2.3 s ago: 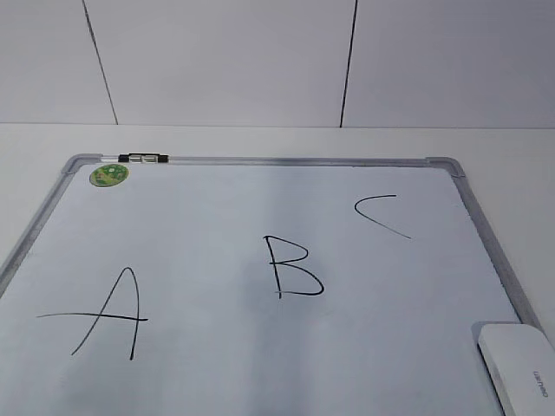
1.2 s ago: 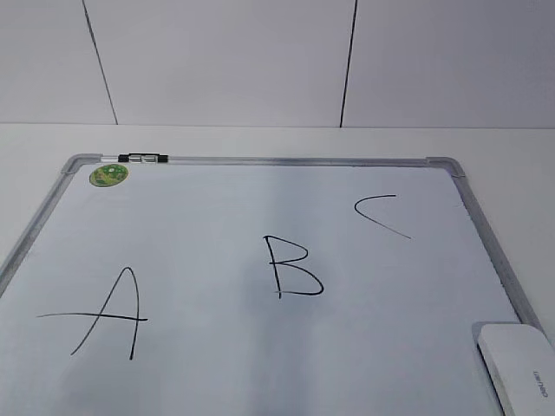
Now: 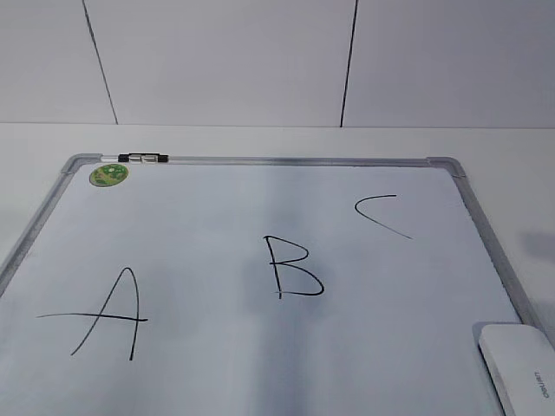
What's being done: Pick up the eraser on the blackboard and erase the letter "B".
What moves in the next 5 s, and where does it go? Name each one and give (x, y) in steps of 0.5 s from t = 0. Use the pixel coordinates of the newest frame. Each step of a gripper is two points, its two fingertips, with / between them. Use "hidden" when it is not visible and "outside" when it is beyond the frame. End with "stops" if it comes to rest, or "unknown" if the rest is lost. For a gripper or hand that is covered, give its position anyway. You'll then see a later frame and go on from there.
left gripper: outside outside outside (2, 241)/(3, 240) (9, 241)/(14, 239) (10, 243)/(16, 241) (10, 250)/(16, 248) (14, 261)/(20, 260) (11, 263)/(18, 261) stops

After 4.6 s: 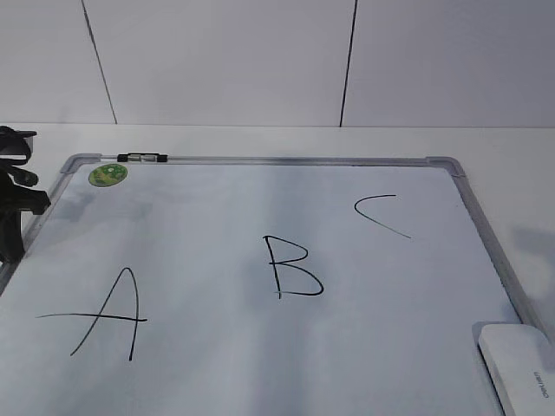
white board eraser: (529, 387) (529, 387) (529, 387) (529, 387) (529, 387) (529, 387) (530, 389) (529, 372) (485, 307) (382, 253) (322, 253)
right gripper: outside outside (519, 407)/(553, 399) (509, 390)/(553, 384) (503, 392)/(553, 386) (499, 404)/(553, 398) (498, 402)/(553, 396) (495, 380)/(553, 372) (448, 308)/(516, 299) (347, 256)/(411, 241) (290, 258)/(344, 240)

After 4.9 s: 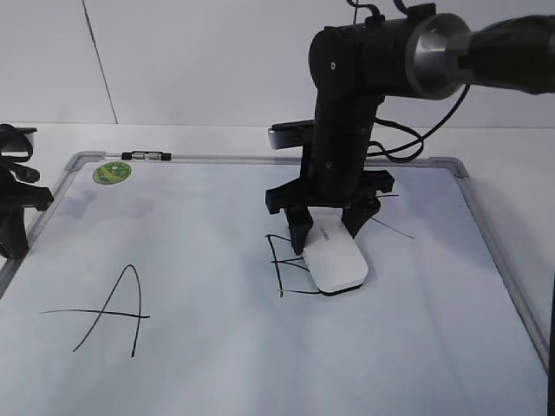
white board eraser: (330, 250) (295, 265) (268, 276) (282, 260) (314, 234) (263, 259) (239, 271) (265, 251) (287, 235) (293, 190) (383, 194)
right gripper: (298, 254)/(353, 237) (263, 271)/(317, 248) (235, 283)/(289, 257) (249, 265)/(303, 243) (283, 237)/(335, 222) (231, 266)/(284, 242) (205, 277)/(260, 254) (232, 255)/(286, 238) (256, 237)/(309, 225) (261, 190)/(320, 182) (348, 192)/(410, 187)

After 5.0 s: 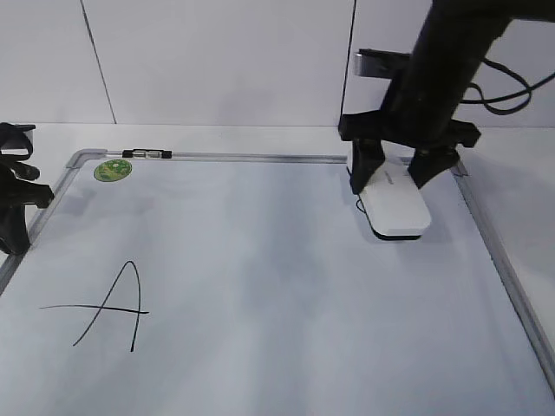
white board eraser: (391, 195) (464, 211) (489, 228) (479, 242) (478, 242) (474, 245) stops
left gripper: (16, 256)/(23, 254) (16, 256)/(23, 254) (16, 256)/(23, 254) (16, 256)/(23, 254) (16, 256)/(23, 254) (16, 256)/(23, 254) (16, 256)/(23, 254) (7, 255)/(27, 254) (1, 228)/(11, 227) outside outside
right gripper: (356, 193)/(418, 188) (428, 208)/(493, 206) (454, 225)/(519, 224) (446, 238)/(508, 238) (446, 239)/(508, 239) (444, 233)/(505, 236) (437, 197)/(491, 204) (440, 157)/(492, 168) (472, 96)/(530, 109) outside outside

